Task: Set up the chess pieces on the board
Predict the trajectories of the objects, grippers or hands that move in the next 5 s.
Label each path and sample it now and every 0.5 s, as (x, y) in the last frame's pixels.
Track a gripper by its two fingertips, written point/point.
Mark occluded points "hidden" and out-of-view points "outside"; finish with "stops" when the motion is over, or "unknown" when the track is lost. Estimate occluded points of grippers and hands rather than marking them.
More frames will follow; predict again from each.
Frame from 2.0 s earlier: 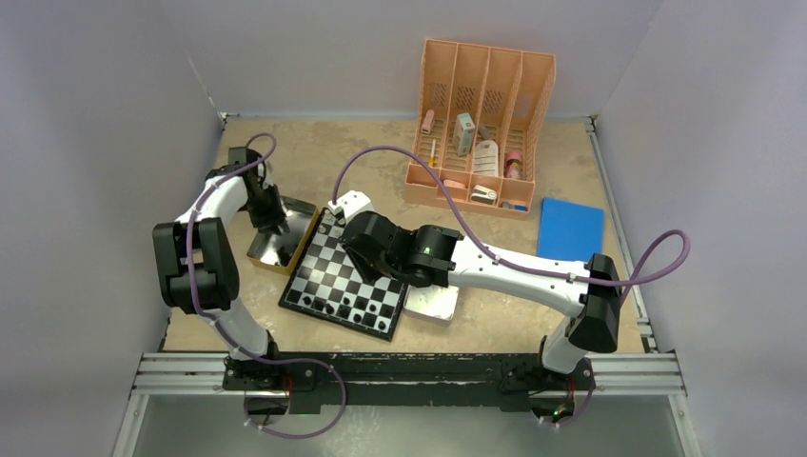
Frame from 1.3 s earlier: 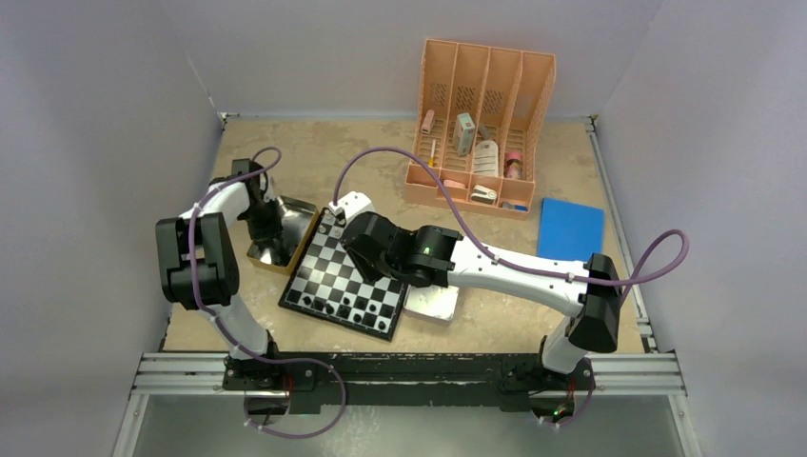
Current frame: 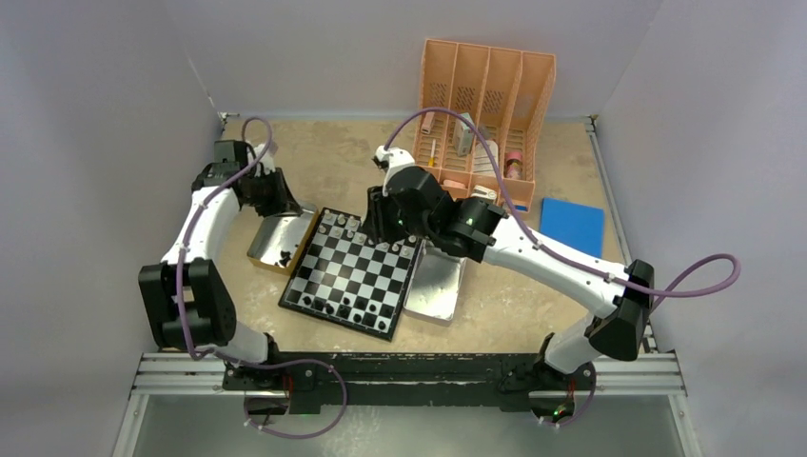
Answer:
black chess pawn: (301, 211) (335, 240) (345, 241) (351, 245) (358, 254) (358, 254) (358, 254) (356, 255) (361, 251) (372, 245) hidden
robot's left gripper: (298, 212)/(302, 211) (334, 239)/(337, 240) (343, 238)/(345, 240) (350, 248)/(352, 251) (356, 250)/(357, 254) (355, 249)/(357, 253) (355, 251)/(356, 255) (353, 250)/(355, 255) (347, 243)/(356, 260) (320, 231)/(338, 246) (278, 228)/(303, 227)
robot's right gripper: (364, 226)/(374, 223) (361, 215)/(371, 213) (360, 232)/(369, 229) (352, 228)/(361, 225) (354, 238)/(361, 235) (354, 245)/(360, 242) (353, 251)/(358, 249) (352, 252)/(354, 251) (356, 250)/(357, 250) (356, 252)/(357, 252) (331, 287)/(333, 286)

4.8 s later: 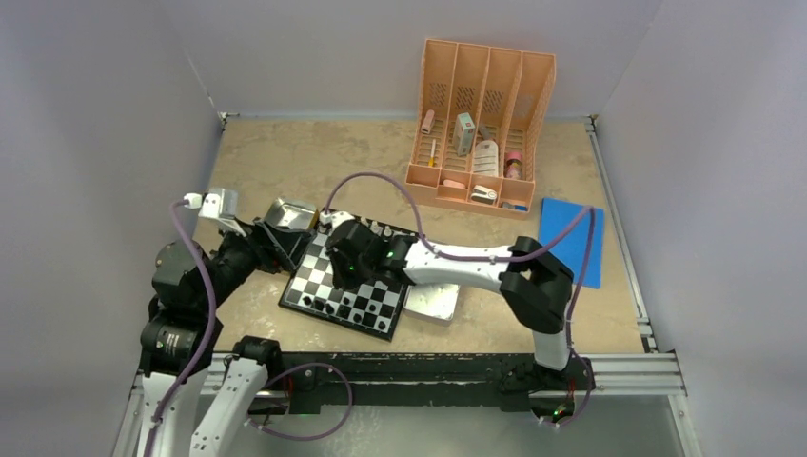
robot's left gripper: (291, 226)/(314, 229) (259, 231)/(285, 228) (258, 233)/(284, 229) (258, 234)/(284, 229) (282, 229)/(310, 219) (268, 227)/(281, 216) (267, 245)/(277, 235) (278, 257)/(284, 244) (277, 258)/(281, 248) (280, 255)/(282, 249) (281, 252)/(283, 242)
robot's right gripper: (337, 281)/(338, 280) (335, 289)/(336, 288) (334, 291)/(336, 290) (332, 292)/(338, 288) (334, 261)/(349, 254) (376, 257)/(391, 252) (370, 229)/(384, 224) (369, 233)/(384, 227) (374, 232)/(389, 226) (384, 232)/(398, 228) (385, 233)/(399, 229)

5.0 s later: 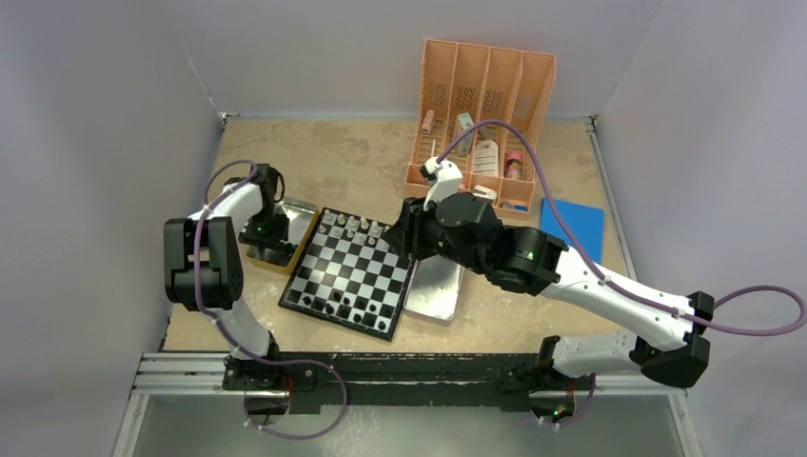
black chess rook: (285, 255) (285, 255) (285, 255) (285, 255) (285, 255) (285, 255) (285, 255) (285, 255) (283, 249) (289, 237) (302, 228)
robot's left gripper: (281, 252)/(283, 242) (284, 251)/(286, 242) (285, 251)/(287, 241) (283, 253)/(285, 243) (279, 257)/(283, 244) (277, 254)/(279, 246) (278, 254)/(279, 247) (279, 256)/(280, 251) (279, 253)/(280, 248) (281, 237)/(281, 232) (305, 232)/(305, 226)
robot's right gripper: (385, 233)/(399, 229) (387, 234)/(401, 230) (389, 236)/(403, 233) (392, 235)/(406, 232) (392, 235)/(406, 232) (392, 236)/(406, 232) (392, 236)/(406, 232) (392, 236)/(406, 232) (395, 232)/(409, 229) (373, 231)/(386, 228) (335, 228)/(347, 226)

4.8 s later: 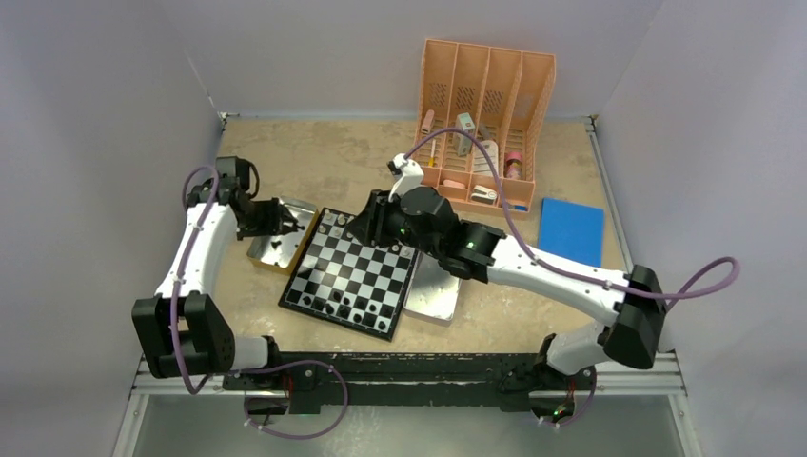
black chess rook: (300, 228) (306, 226) (311, 224) (312, 223) (315, 221) (316, 221) (321, 225) (329, 232) hidden hidden hidden
robot's left gripper: (295, 229)/(295, 223) (314, 231)/(313, 225) (316, 229)/(316, 223) (316, 227)/(316, 221) (318, 224)/(317, 218) (319, 223)/(318, 217) (318, 232)/(317, 211) (258, 170)/(264, 142) (227, 147)/(234, 119) (222, 146)/(228, 119) (218, 146)/(225, 120)
robot's right gripper: (348, 225)/(361, 223) (321, 235)/(331, 232) (313, 223)/(320, 221) (318, 224)/(326, 223) (318, 226)/(325, 224) (319, 223)/(324, 222) (323, 222)/(324, 222) (311, 243)/(313, 242) (298, 292)/(301, 291) stops

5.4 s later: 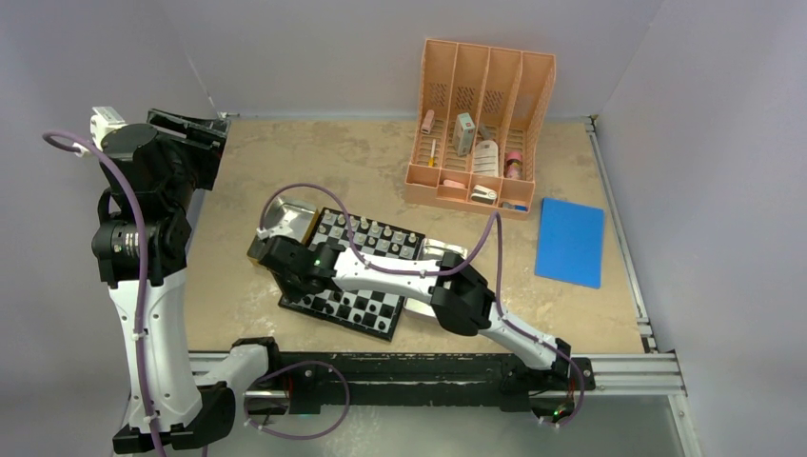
robot's left gripper: (217, 146)/(225, 120) (218, 146)/(226, 120) (219, 148)/(227, 122) (218, 147)/(226, 121) (219, 145)/(227, 120) (220, 146)/(228, 121) (221, 146)/(229, 122) (232, 175)/(240, 155) (263, 227)/(268, 218) (268, 230)/(278, 228) (280, 242)/(289, 243)
robot's right gripper: (288, 294)/(296, 290) (290, 293)/(298, 288) (291, 293)/(297, 289) (293, 293)/(297, 290) (292, 294)/(295, 292) (291, 293)/(294, 292) (290, 293)/(295, 290) (294, 268)/(307, 261) (324, 230)/(338, 224) (330, 225)/(343, 219) (340, 216)/(353, 211)

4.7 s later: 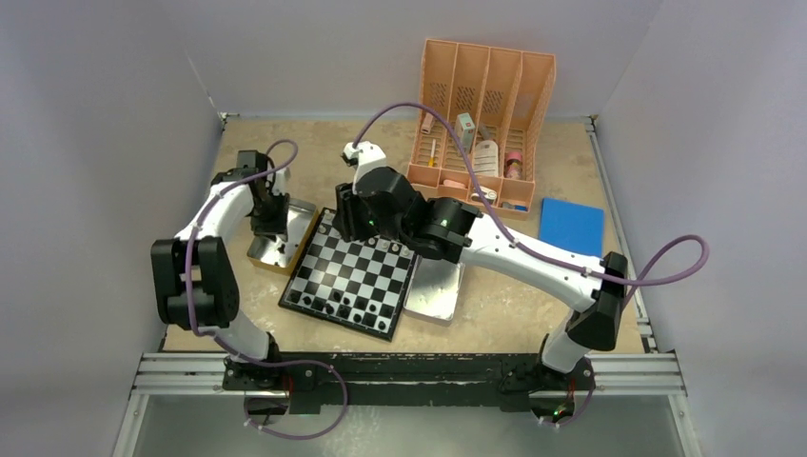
black chess pawn: (281, 249) (281, 249) (281, 249) (281, 246) (281, 235) (304, 212) (341, 212) (357, 213) (358, 214) (358, 215) (354, 224)
robot's left gripper: (278, 239)/(287, 239) (281, 249)/(290, 250) (282, 248)/(289, 248) (279, 254)/(287, 254) (280, 245)/(285, 245) (309, 207)/(313, 208) (352, 211)/(354, 214) (358, 216)/(359, 219) (360, 217)/(361, 220) (361, 217)/(362, 220) (341, 206)/(354, 214)
robot's right gripper: (335, 220)/(348, 215) (342, 218)/(355, 213) (345, 218)/(358, 213) (344, 216)/(356, 211) (346, 213)/(358, 209) (358, 186)/(368, 186) (365, 192)/(371, 193) (359, 197)/(364, 198) (359, 206)/(365, 207) (357, 213)/(359, 213) (366, 212)/(367, 212)

